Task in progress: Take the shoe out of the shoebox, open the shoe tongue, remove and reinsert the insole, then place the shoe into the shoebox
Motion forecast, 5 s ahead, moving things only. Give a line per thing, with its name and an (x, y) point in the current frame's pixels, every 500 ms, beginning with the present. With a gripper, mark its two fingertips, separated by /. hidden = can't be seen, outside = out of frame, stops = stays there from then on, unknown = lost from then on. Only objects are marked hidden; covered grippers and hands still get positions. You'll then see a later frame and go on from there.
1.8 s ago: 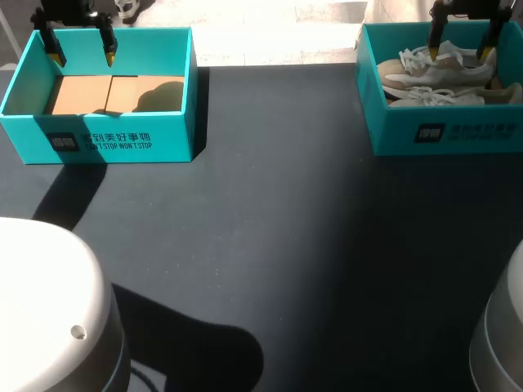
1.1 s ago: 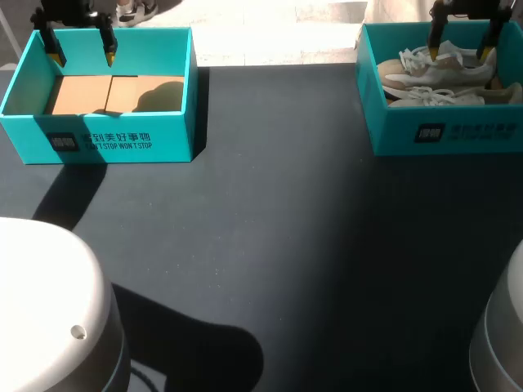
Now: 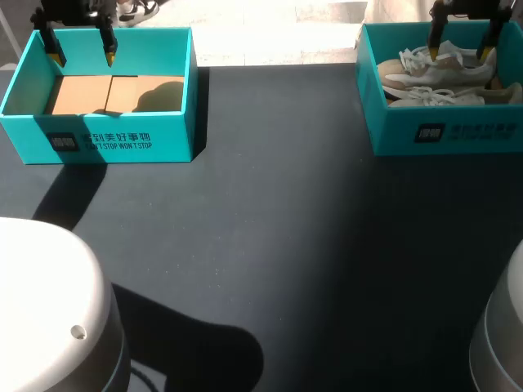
white and beige sneaker: (454, 105) (454, 105) (454, 105) (454, 105) (454, 105) (453, 105) (459, 97) (471, 70) (468, 45) (440, 68) (408, 103)
robot's right gripper: (433, 64)/(475, 62) (451, 63)/(494, 60) (484, 73)/outside (486, 91)/outside (488, 106)/outside (505, 109)/(520, 109) (518, 103)/(521, 103) outside outside outside (506, 72)/(511, 72)

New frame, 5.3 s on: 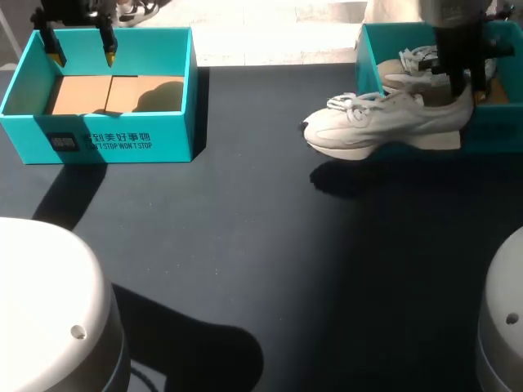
white and beige sneaker: (388, 124) (334, 169) (323, 178) (295, 202) (265, 229) (258, 246) (251, 262) (248, 265) stops
robot's right gripper: (470, 103)/(474, 103) (417, 148)/(422, 147) (410, 154)/(415, 153) (368, 187)/(373, 187) (351, 204)/(356, 203) (343, 231)/(347, 230) (329, 239)/(333, 238) (304, 241)/(327, 237) (291, 212)/(338, 206) (291, 205)/(335, 191) (293, 206)/(335, 190)

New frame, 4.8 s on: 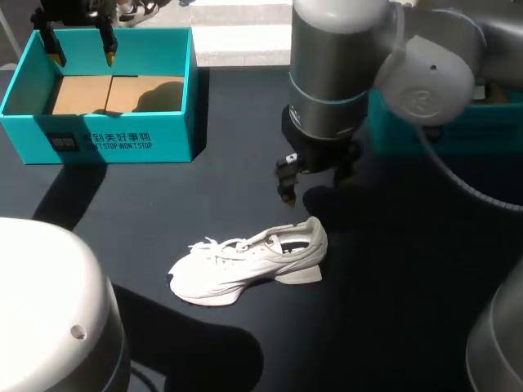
robot's right gripper: (292, 206)/(334, 189) (290, 204)/(330, 188) (315, 207)/(341, 180) (335, 213)/(339, 179) (343, 212)/(340, 177) (363, 229)/(356, 191) (368, 248)/(363, 208) (368, 248)/(363, 209) (355, 264)/(351, 223) (326, 267)/(321, 228) (304, 279)/(297, 240)

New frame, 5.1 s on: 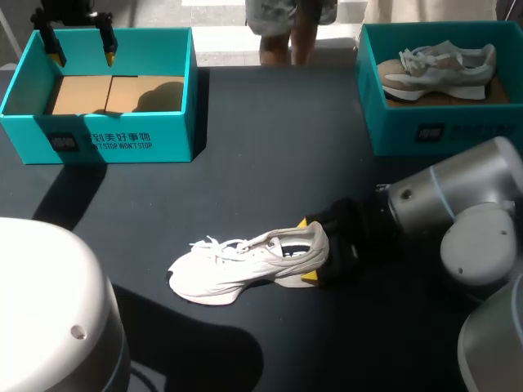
robot's left gripper: (67, 68)/(110, 67) (67, 68)/(110, 67) (67, 68)/(110, 67) (96, 78)/(140, 75) (120, 118)/(167, 112) (121, 121)/(169, 115) (147, 159)/(197, 154) (191, 197)/(240, 195) (221, 221)/(269, 221) (232, 235)/(278, 235) (241, 242)/(286, 243)

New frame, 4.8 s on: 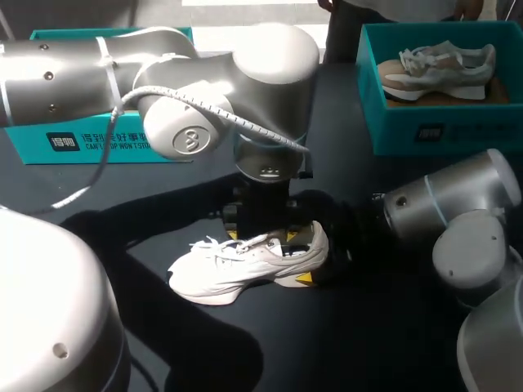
robot's left gripper: (238, 238)/(284, 239) (242, 248)/(287, 249) (233, 255)/(277, 258) (214, 254)/(257, 255) (210, 247)/(256, 245) (233, 240)/(250, 239) (234, 244)/(236, 244) (201, 253)/(204, 253) (183, 269)/(189, 266) (169, 278)/(204, 266) (173, 246)/(220, 244)

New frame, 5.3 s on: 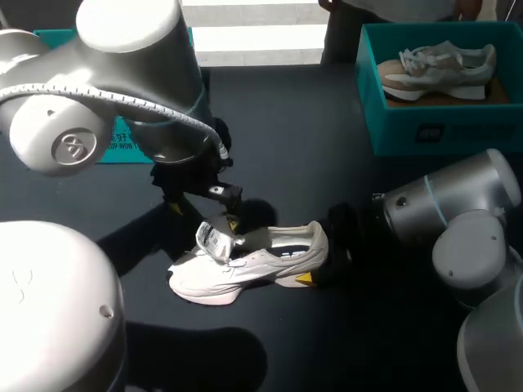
robot's left gripper: (185, 217)/(231, 228) (239, 205)/(257, 220) (269, 226)/(269, 227) (269, 226)/(269, 227) (260, 221)/(260, 222) (260, 225)/(260, 225) (272, 236)/(272, 237) (273, 242)/(273, 243) (278, 256)/(278, 257) (273, 253)/(272, 253) (273, 265)/(273, 266)

